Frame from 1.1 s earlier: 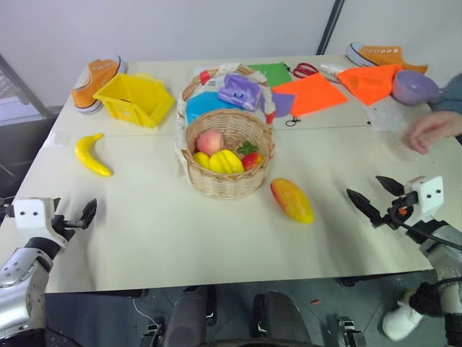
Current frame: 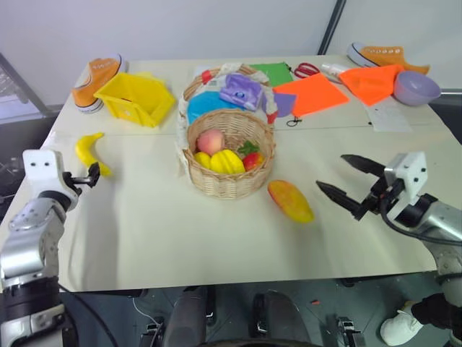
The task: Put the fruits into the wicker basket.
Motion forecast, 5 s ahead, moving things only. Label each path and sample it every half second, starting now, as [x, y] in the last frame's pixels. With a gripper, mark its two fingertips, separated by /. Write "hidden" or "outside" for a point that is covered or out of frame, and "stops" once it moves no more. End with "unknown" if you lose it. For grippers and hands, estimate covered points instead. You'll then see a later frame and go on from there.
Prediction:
yellow banana: [89, 154] [91, 151] [86, 137] [91, 88] [236, 97] [237, 133] [229, 142] [224, 143] [219, 143] stops
yellow-red mango: [292, 200] [290, 200] [289, 200] [289, 200] [289, 200] [289, 200] [290, 200] [278, 176] [257, 145] [237, 150] [238, 148]
left gripper: [64, 165]/[97, 162] [76, 156]/[100, 153] [81, 146]/[94, 143] [81, 106]/[95, 106] [207, 104]/[222, 118] [216, 133]/[230, 142] [214, 153]/[231, 182] [200, 161]/[216, 195] [179, 151]/[199, 181] [180, 150]/[202, 178] [187, 138]/[212, 167]
right gripper: [315, 181]/[340, 155] [280, 201]/[297, 166] [253, 212]/[266, 169] [260, 213]/[274, 173] [283, 204]/[299, 171] [288, 201]/[308, 172] [281, 208]/[299, 185] [268, 190]/[289, 166] [248, 160]/[272, 132] [229, 147]/[251, 118] [258, 128]/[281, 108]

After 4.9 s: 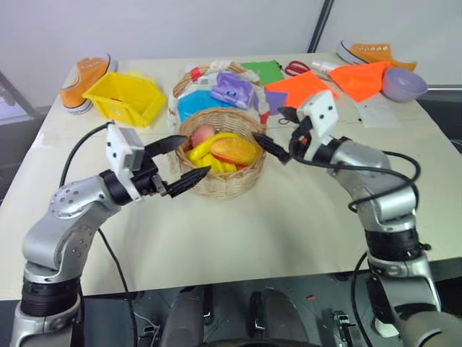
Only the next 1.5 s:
yellow banana: [214, 143] [234, 129] [335, 120] [359, 120]
yellow-red mango: [234, 150] [256, 138] [359, 134] [384, 136]
wicker basket: [221, 144] [246, 129] [353, 126] [379, 128]
left gripper: [187, 137]/[212, 166] [188, 141]/[212, 168] [207, 141]/[228, 170] [192, 147]/[215, 171]
right gripper: [252, 132]/[277, 109] [284, 110]/[295, 103] [403, 119]/[412, 116] [428, 143]/[455, 140]

